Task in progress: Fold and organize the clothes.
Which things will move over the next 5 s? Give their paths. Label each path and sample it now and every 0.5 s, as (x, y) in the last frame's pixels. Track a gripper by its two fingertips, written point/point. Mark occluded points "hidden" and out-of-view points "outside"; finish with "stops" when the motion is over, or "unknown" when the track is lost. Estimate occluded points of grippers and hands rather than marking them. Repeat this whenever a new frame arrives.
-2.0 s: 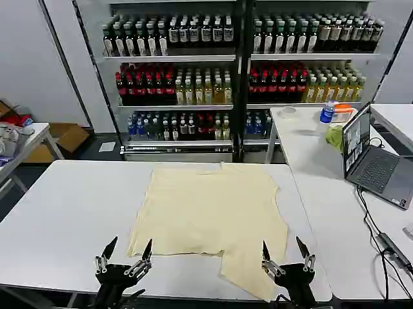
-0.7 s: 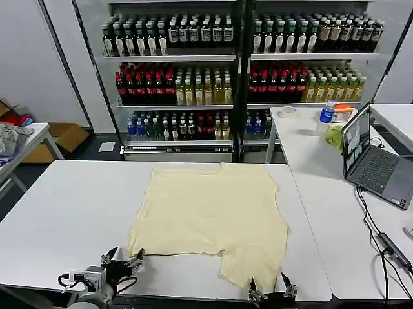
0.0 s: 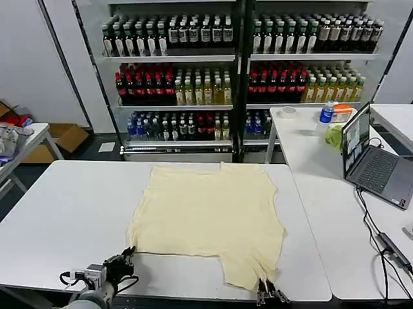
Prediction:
pale yellow T-shirt: (212, 217) (211, 218) (212, 219) (211, 217) (209, 215) (208, 210) stops
robot's left gripper: (134, 252)/(134, 252) (132, 250)/(132, 250) (126, 246)/(126, 246) (123, 240)/(123, 240) (130, 231)/(130, 231) (137, 223)/(137, 223) (128, 219)/(150, 222) (125, 222)/(147, 224) (122, 230)/(144, 232) (130, 233)/(138, 233) (135, 236)/(136, 236)
robot's right gripper: (260, 280)/(260, 280) (264, 273)/(264, 273) (275, 263)/(275, 263) (277, 246)/(277, 246) (266, 219)/(266, 219) (252, 200)/(252, 200) (233, 206)/(254, 198) (237, 209)/(258, 202) (254, 220)/(276, 215) (259, 234)/(280, 231) (271, 237)/(271, 237)

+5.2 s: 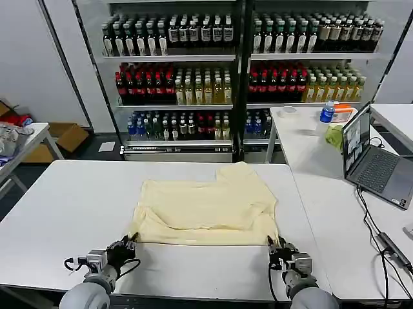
pale yellow T-shirt: (208, 211) (210, 217) (210, 234) (211, 240) (211, 241) (211, 241) (210, 241) (210, 241) (210, 241) (209, 240) (208, 239)
robot's left gripper: (136, 237)/(136, 237) (135, 243)/(135, 243) (131, 261)/(131, 261) (111, 264)/(137, 265) (107, 248)/(132, 250) (113, 219)/(136, 220) (125, 206)/(145, 207) (131, 205)/(150, 206) (144, 206)/(145, 207) (147, 208)/(147, 208) (143, 206)/(144, 206)
robot's right gripper: (272, 238)/(272, 238) (277, 246)/(277, 246) (280, 264)/(280, 264) (271, 265)/(296, 258) (267, 233)/(292, 228) (246, 197)/(267, 193) (238, 184)/(257, 180) (240, 181)/(258, 178) (250, 183)/(250, 183) (249, 185)/(249, 185) (250, 181)/(250, 181)

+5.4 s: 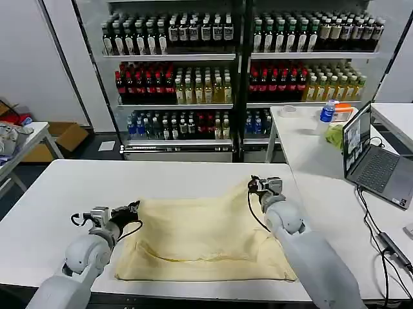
pale yellow T-shirt: (207, 238) (207, 239) (207, 244) (208, 252) (209, 253) (209, 253) (209, 253) (209, 253) (197, 253) (156, 250) (143, 248)
robot's left gripper: (139, 202)/(139, 202) (135, 205)/(135, 205) (135, 221)/(136, 221) (134, 236)/(134, 236) (122, 239)/(144, 242) (118, 242)/(142, 242) (136, 249)/(136, 249) (137, 253)/(137, 253) (128, 248)/(128, 248) (74, 237)/(74, 237) (77, 217)/(77, 217)
robot's right gripper: (252, 174)/(252, 174) (264, 183)/(264, 183) (275, 200)/(275, 200) (276, 217)/(276, 217) (260, 226)/(283, 221) (266, 229)/(290, 225) (270, 232)/(294, 227) (270, 231)/(295, 226) (273, 228)/(297, 224) stops

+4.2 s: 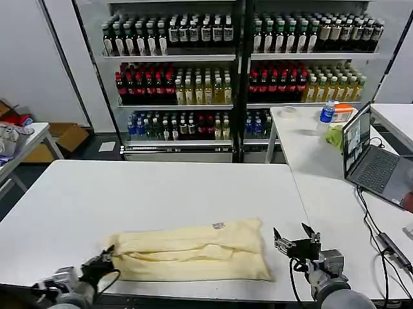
pale yellow T-shirt: (190, 253) (134, 248) (149, 248) (164, 248) (169, 249) stops
robot's left gripper: (110, 248)/(110, 248) (62, 227)/(62, 227) (99, 214)/(100, 214) (148, 221)/(148, 221) (175, 229)/(176, 229) (180, 229)/(199, 224) (177, 225)/(194, 220) (129, 232)/(148, 225) (120, 238)/(139, 230) (131, 243)/(148, 235) (145, 234)/(148, 233)
robot's right gripper: (272, 226)/(296, 222) (272, 225)/(296, 221) (270, 226)/(294, 222) (269, 227)/(293, 223) (266, 227)/(289, 223) (264, 227)/(287, 223) (262, 226)/(285, 221) (262, 227)/(286, 222) (266, 228)/(289, 224) stops

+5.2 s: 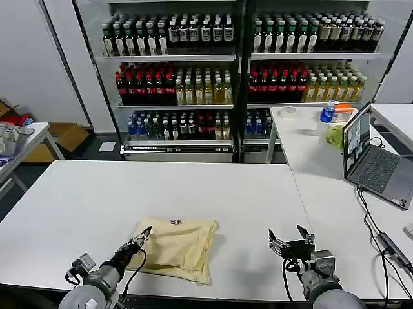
pale yellow T-shirt: (173, 248) (152, 241) (132, 234) (118, 230) (113, 230) (108, 230) (132, 227) (163, 225) (168, 225) stops
robot's left gripper: (146, 233)/(147, 232) (147, 229)/(148, 229) (137, 221)/(137, 221) (51, 195)/(51, 195) (59, 197)/(59, 197) (123, 216)/(123, 216) (171, 215)/(171, 215) (196, 208)/(216, 207) (183, 200)/(203, 198) (119, 209)/(141, 204) (102, 213)/(125, 208)
robot's right gripper: (268, 228)/(292, 224) (268, 228)/(292, 224) (269, 226)/(293, 222) (264, 225)/(288, 221) (265, 227)/(289, 223) (266, 228)/(290, 225) (265, 227)/(289, 224) (264, 225)/(287, 222) (249, 219)/(271, 216) (211, 210)/(231, 212) (195, 211)/(203, 213)

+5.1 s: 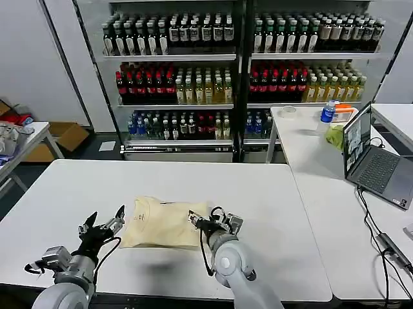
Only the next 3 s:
pale yellow T-shirt: (168, 225) (166, 223) (173, 222) (180, 220) stops
robot's right gripper: (196, 213)/(198, 213) (199, 210)/(199, 210) (206, 205)/(216, 208) (214, 203)/(233, 202) (234, 196)/(256, 193) (244, 194)/(267, 190) (250, 196)/(275, 191)

